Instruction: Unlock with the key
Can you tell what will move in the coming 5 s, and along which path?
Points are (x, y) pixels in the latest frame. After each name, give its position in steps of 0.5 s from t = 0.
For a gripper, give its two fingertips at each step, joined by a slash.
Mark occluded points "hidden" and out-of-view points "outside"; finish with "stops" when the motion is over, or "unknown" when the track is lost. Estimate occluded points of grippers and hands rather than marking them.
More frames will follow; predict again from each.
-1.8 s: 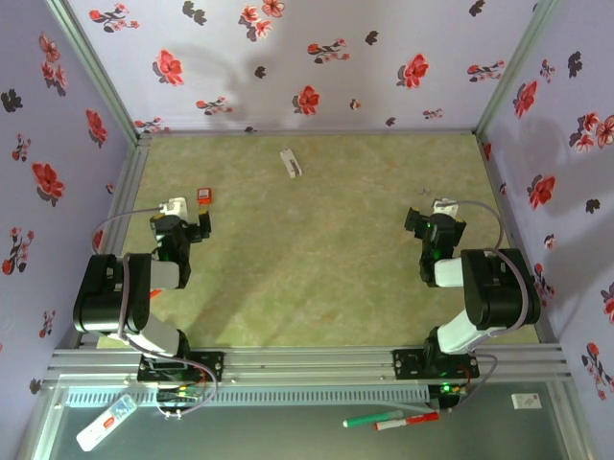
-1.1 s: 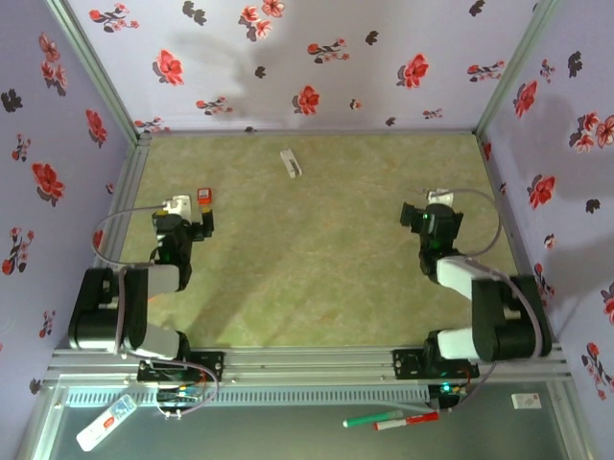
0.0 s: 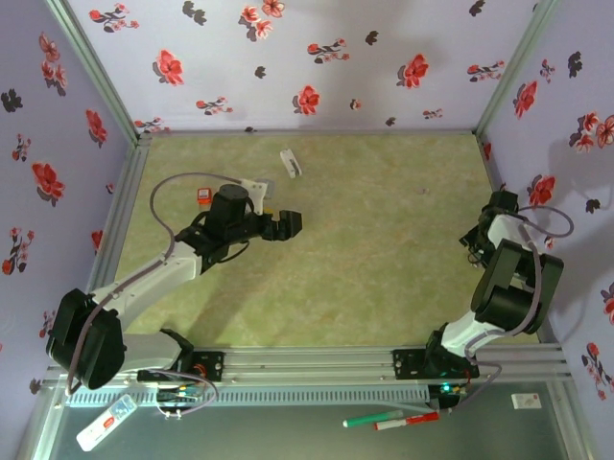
small metal key: (474, 263) (474, 263) (474, 263) (451, 261) (383, 238) (375, 232) (375, 233) (377, 233) (380, 234) (384, 235) hidden
robot's left gripper: (274, 214)/(301, 217) (273, 215)/(301, 219) (273, 217)/(301, 220) (270, 218)/(298, 220) (282, 219)/(304, 211) (304, 225)/(321, 213) (288, 220)/(310, 213) (278, 225)/(302, 219) (274, 228)/(299, 222) (273, 227)/(298, 222) (298, 224)/(317, 211)
robot's right gripper: (471, 248)/(485, 264) (471, 251)/(481, 263) (473, 254)/(477, 260) (447, 251)/(447, 251) (387, 233)/(387, 234) (378, 222)/(384, 226) (372, 222)/(386, 225) (367, 223)/(379, 224) (370, 222)/(379, 223) (377, 226)/(378, 226) (361, 191)/(362, 191)

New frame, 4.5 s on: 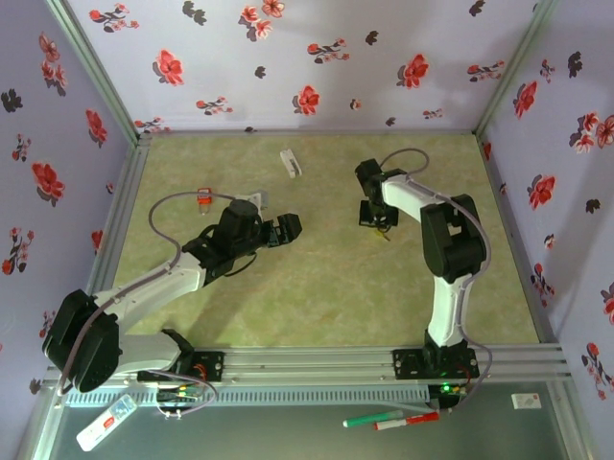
small metal key: (384, 235) hidden hidden (308, 205) (305, 210) (303, 215) (295, 215) (289, 210) stops
robot's left gripper: (273, 227)/(298, 222) (298, 224)/(317, 212) (317, 215)/(317, 190) (310, 213)/(306, 188) (306, 203)/(304, 192) (304, 195)/(303, 195) (303, 200)/(303, 200) (289, 184)/(289, 184) stops
robot's right gripper: (377, 226)/(378, 226) (362, 192)/(362, 192) (323, 192)/(324, 193) (307, 203)/(308, 203) (305, 206)/(305, 206) (306, 215)/(307, 215) (309, 217)/(310, 218) (307, 199)/(310, 207) (295, 205)/(294, 211) (290, 206)/(289, 210) (288, 209)/(288, 210)

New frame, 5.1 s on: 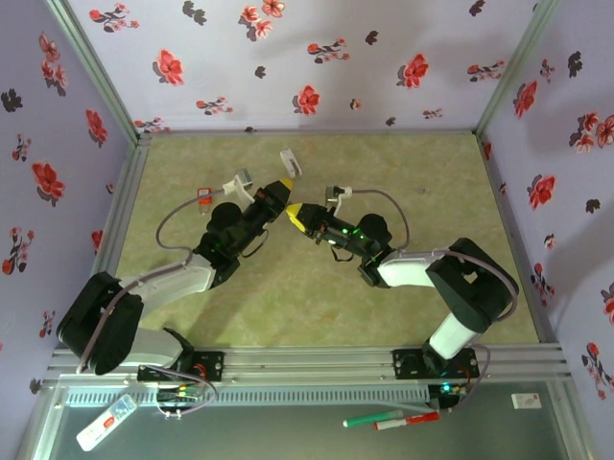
small metal key: (288, 205) (287, 204) (287, 204) (290, 214) (318, 236) (333, 249) (339, 253) (338, 252) (338, 225) (331, 212) (313, 226)
red padlock: (204, 199) (204, 199) (204, 199) hidden (204, 199) (204, 199) (204, 199) (205, 200) (239, 192) (271, 194) (285, 216)
robot's left gripper: (291, 182)/(291, 182) (290, 181)/(290, 180) (290, 181)/(290, 181) (226, 190)/(239, 168) (190, 198)/(220, 182) (188, 199)/(216, 196) (190, 198)/(213, 196) (200, 199)/(213, 198) (211, 202)/(222, 202) (269, 196)/(276, 205) (287, 212)/(291, 225)
robot's right gripper: (288, 210)/(288, 210) (287, 207)/(287, 209) (287, 208)/(287, 209) (296, 224)/(296, 225) (326, 241)/(328, 241) (335, 251)/(337, 251) (342, 254)/(343, 254) (343, 256)/(344, 256) (347, 234)/(348, 234) (342, 213)/(343, 213) (322, 230)/(323, 231)

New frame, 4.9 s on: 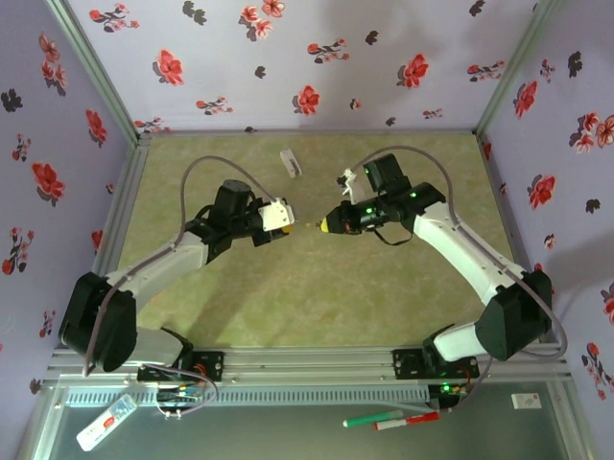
small metal key: (314, 225) (310, 230) (311, 229) (312, 228) (311, 232) (308, 236) (309, 242) (312, 250) stops
red padlock: (283, 215) (291, 221) (294, 224) (296, 226) (294, 230) (293, 235) (296, 237) (299, 240) (302, 243) stops
robot's left gripper: (286, 212)/(290, 225) (292, 216)/(295, 229) (296, 220)/(298, 233) (297, 223)/(299, 236) (296, 229)/(297, 242) (295, 228)/(297, 241) (294, 228)/(296, 240) (299, 232)/(301, 245) (303, 242)/(302, 255) stops
robot's right gripper: (325, 228)/(326, 228) (320, 233)/(321, 233) (320, 231)/(321, 231) (321, 230)/(322, 230) (318, 236)/(319, 236) (316, 237)/(316, 237) (309, 249)/(309, 249) (317, 253)/(317, 252) (322, 263)/(322, 263) (324, 255)/(325, 255) (324, 250)/(325, 250)

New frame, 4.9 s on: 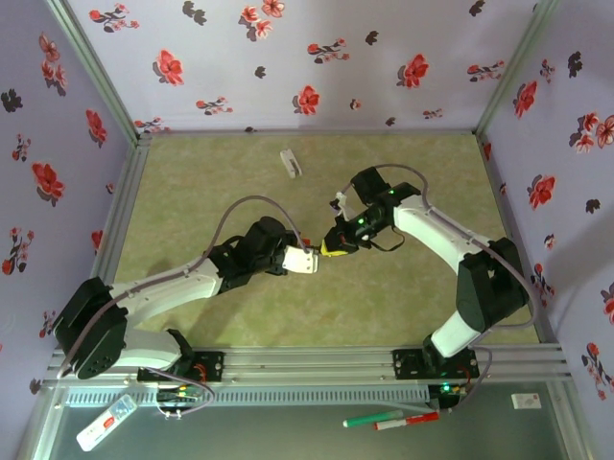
small metal key: (317, 249) (316, 251) (320, 249) (326, 247) (341, 242) (354, 230) (354, 222) (352, 207) (351, 201) (346, 202) (337, 204)
red padlock: (302, 245) (300, 250) (300, 254) (304, 253) hidden (288, 256) stops
robot's left gripper: (302, 241)/(301, 254) (300, 246)/(301, 259) (298, 247)/(299, 260) (311, 252)/(312, 266) (307, 247)/(312, 258) (284, 248)/(297, 255) (291, 227)/(314, 227) (332, 215)/(341, 210) (346, 210)/(349, 206) (349, 208)/(350, 207) (333, 207)/(334, 207)
robot's right gripper: (325, 251)/(325, 251) (321, 253)/(322, 253) (319, 248)/(320, 248) (317, 241)/(318, 241) (340, 231)/(341, 232) (356, 221)/(357, 221) (359, 210)/(360, 211) (358, 193)/(359, 193) (355, 190)/(356, 190) (354, 193)/(354, 194) (344, 196)/(354, 204)

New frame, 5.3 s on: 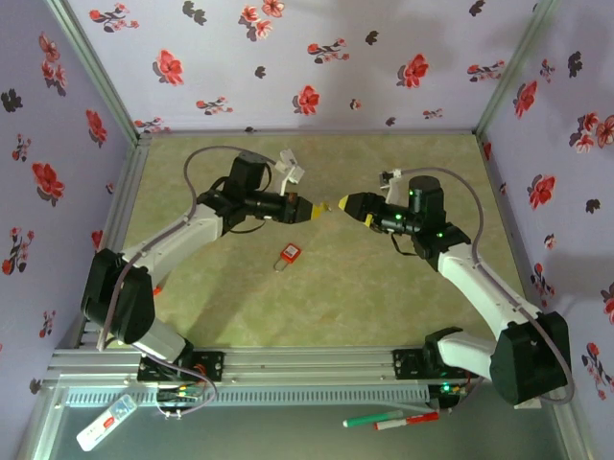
small metal key: (325, 207) (324, 225) (324, 226) (330, 226) (341, 228) (353, 229) (358, 230) (351, 232) (335, 235) (322, 240) (321, 243)
red padlock: (288, 256) (288, 256) (288, 256) (288, 256) (288, 256) (288, 256) (287, 257) (293, 257) (305, 255) (302, 249) (302, 248)
robot's left gripper: (319, 213)/(319, 213) (321, 230)/(321, 230) (322, 231)/(322, 231) (320, 231)/(321, 232) (278, 208)/(301, 225) (280, 240)/(299, 260) (285, 252)/(294, 261) (289, 250)/(296, 257) (305, 247)/(308, 258) stops
robot's right gripper: (341, 204)/(351, 211) (326, 224)/(333, 227) (326, 229)/(328, 230) (328, 231)/(328, 231) (352, 233)/(353, 233) (364, 232)/(365, 232) (363, 232)/(365, 232) (361, 233)/(362, 233) (337, 238)/(338, 239) (328, 242)/(329, 242) (329, 245)/(330, 245)

